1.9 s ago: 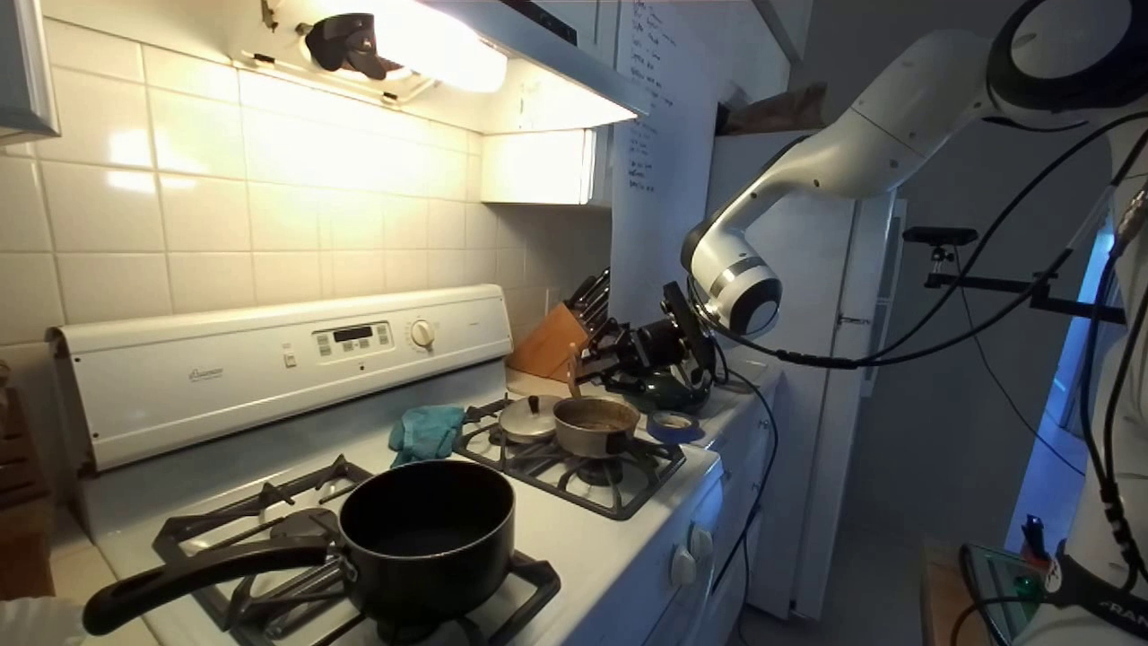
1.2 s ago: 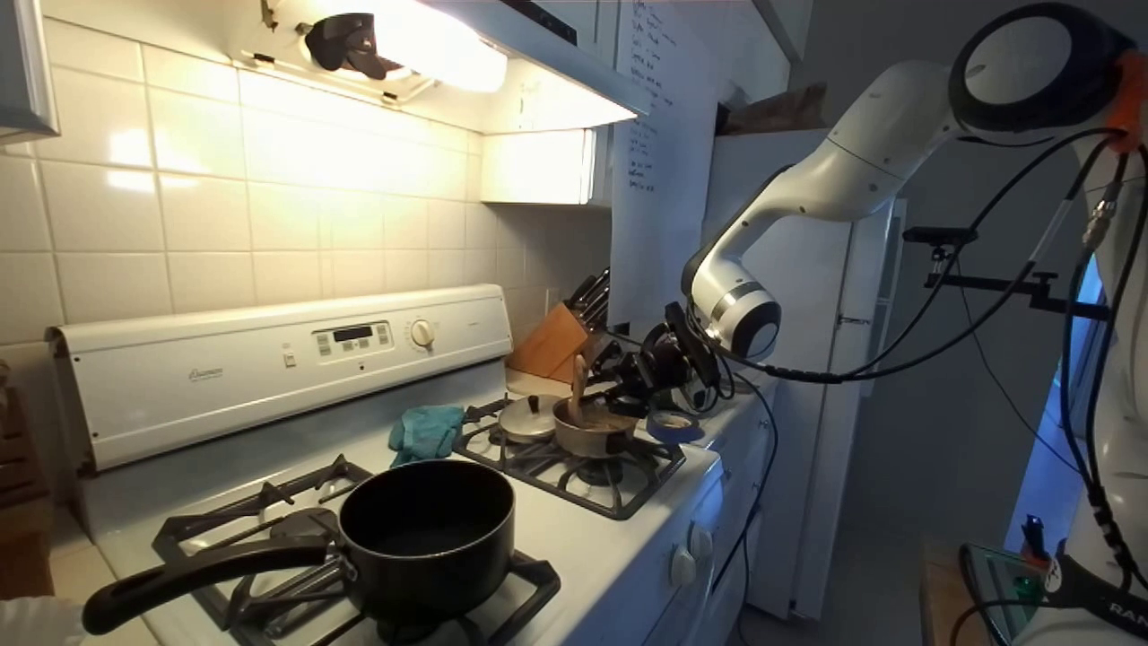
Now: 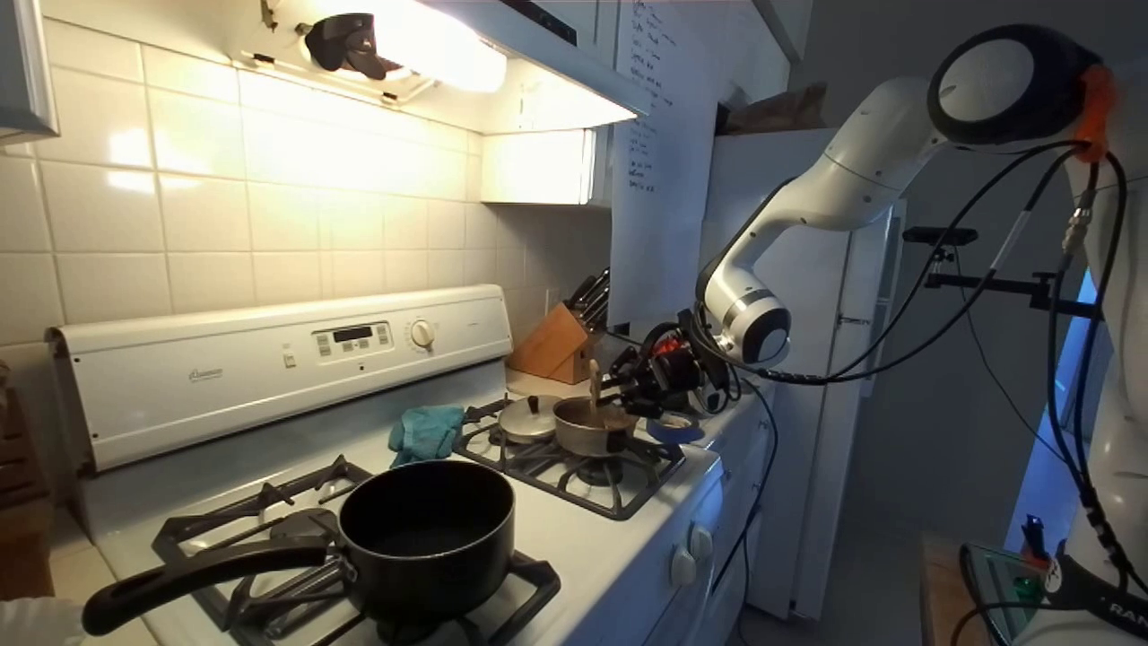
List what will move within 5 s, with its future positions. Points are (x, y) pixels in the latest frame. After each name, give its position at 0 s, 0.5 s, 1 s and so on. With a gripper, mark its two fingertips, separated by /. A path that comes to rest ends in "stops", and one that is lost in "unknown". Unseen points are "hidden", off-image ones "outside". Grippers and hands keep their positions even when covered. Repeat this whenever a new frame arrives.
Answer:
wooden spoon: (596, 402) (574, 397) (574, 392) (591, 389) (597, 397) (581, 399) (574, 401) (591, 410) (596, 412) (576, 420) (558, 464)
gripper: (598, 406)/(593, 395) (577, 399)/(572, 388) (573, 400)/(566, 389) (597, 402)/(591, 392) (607, 403)/(601, 391) (586, 406)/(581, 394) (572, 410)/(566, 397) (599, 417)/(592, 405) (608, 423)/(601, 410) (580, 428)/(573, 417) (574, 477)/(566, 471)

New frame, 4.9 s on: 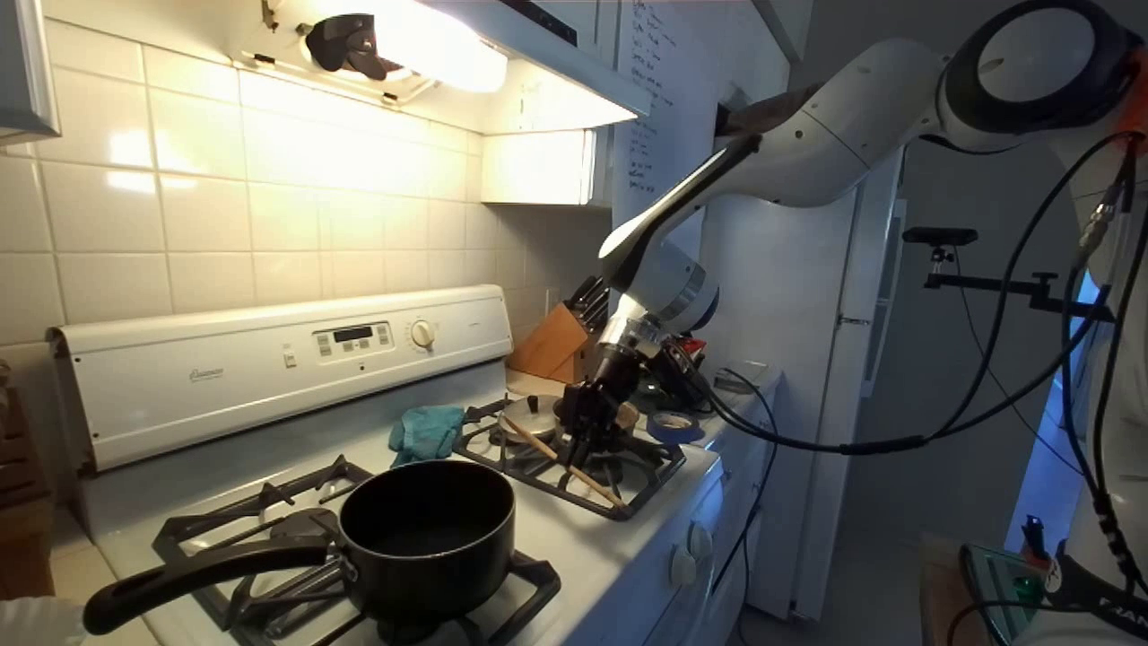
wooden spoon: (560, 461) (549, 480) (539, 498) (531, 513) stops
gripper: (573, 471)/(565, 465) (585, 501)/(579, 501) (534, 494)/(528, 499) (526, 475)/(501, 480) (529, 409)/(496, 404) (552, 377)/(521, 375) (569, 370)/(544, 382) (548, 375)/(525, 390) (537, 389)/(514, 403) (529, 396)/(517, 402) (537, 393)/(526, 398)

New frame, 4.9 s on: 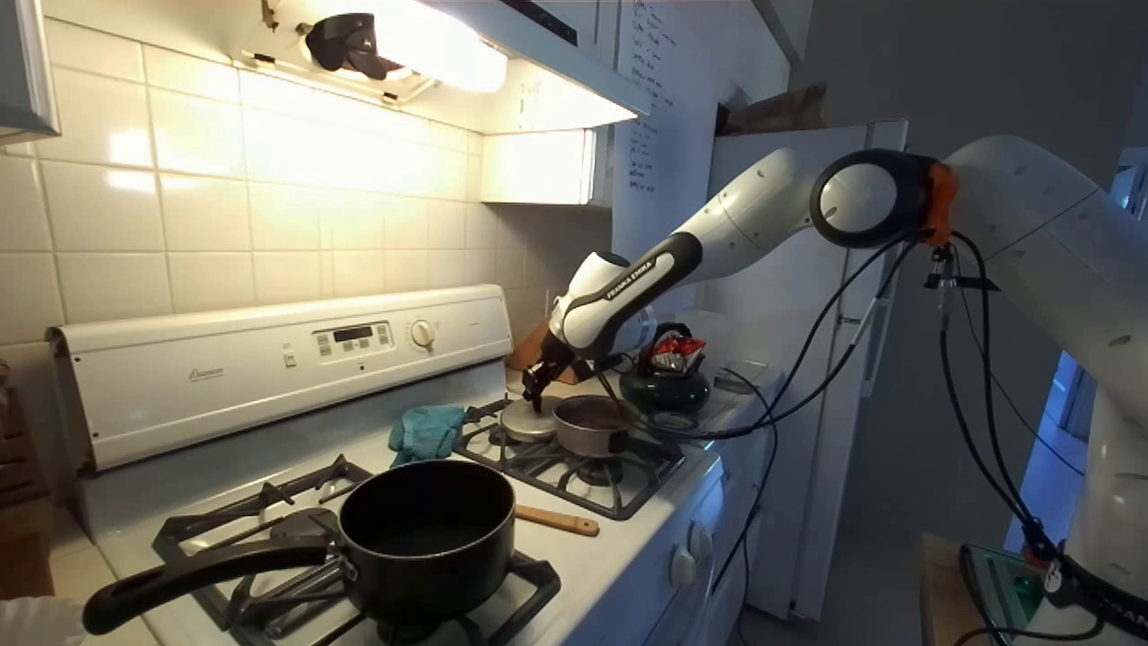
silver pot lid with black knob: (535, 416) (534, 416) (533, 416) (533, 416) (533, 416) (531, 406) (522, 380) (534, 374) (561, 380) (587, 387) (596, 395)
gripper: (535, 394)/(528, 398) (543, 390)/(520, 398) (551, 388)/(519, 395) (546, 397)/(522, 402) (540, 403)/(530, 405) (536, 394)/(527, 395) (523, 364)/(514, 363) (543, 350)/(533, 348) (582, 351)/(571, 349) (598, 368)/(587, 367) (603, 378)/(592, 377)

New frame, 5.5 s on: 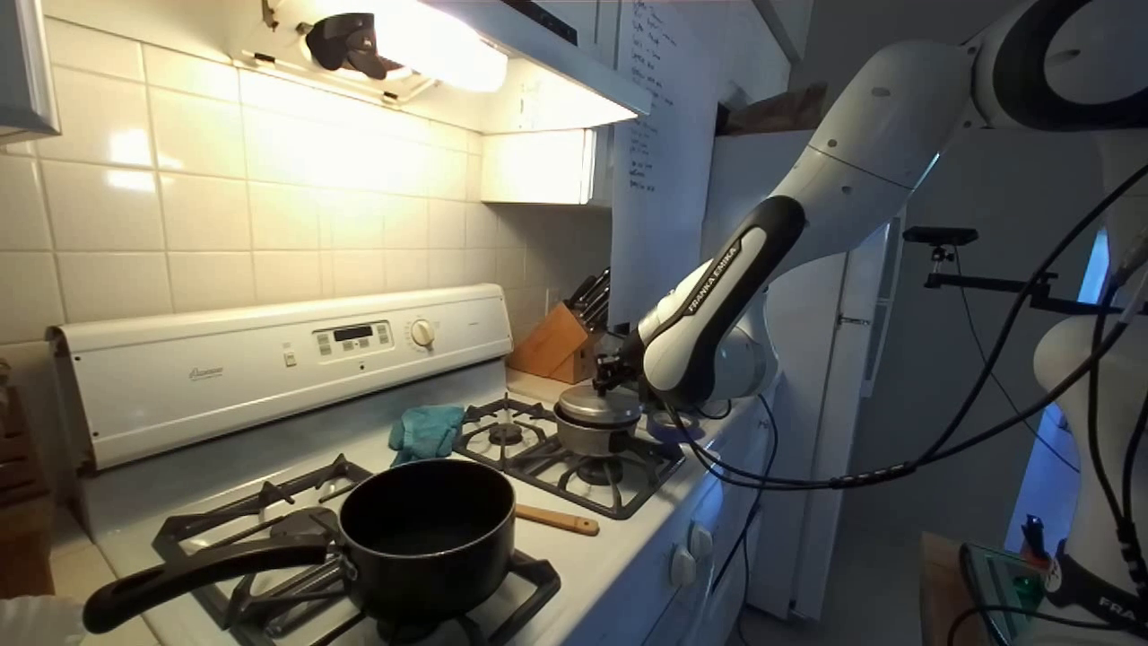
gripper: (605, 385)/(594, 385) (598, 385)/(587, 386) (597, 390)/(586, 391) (594, 386)/(583, 386) (591, 382)/(580, 382) (597, 381)/(586, 382) (595, 384)/(584, 385) (600, 390)/(589, 391) (610, 388)/(586, 391) (621, 376)/(581, 373) (661, 409)/(621, 398)

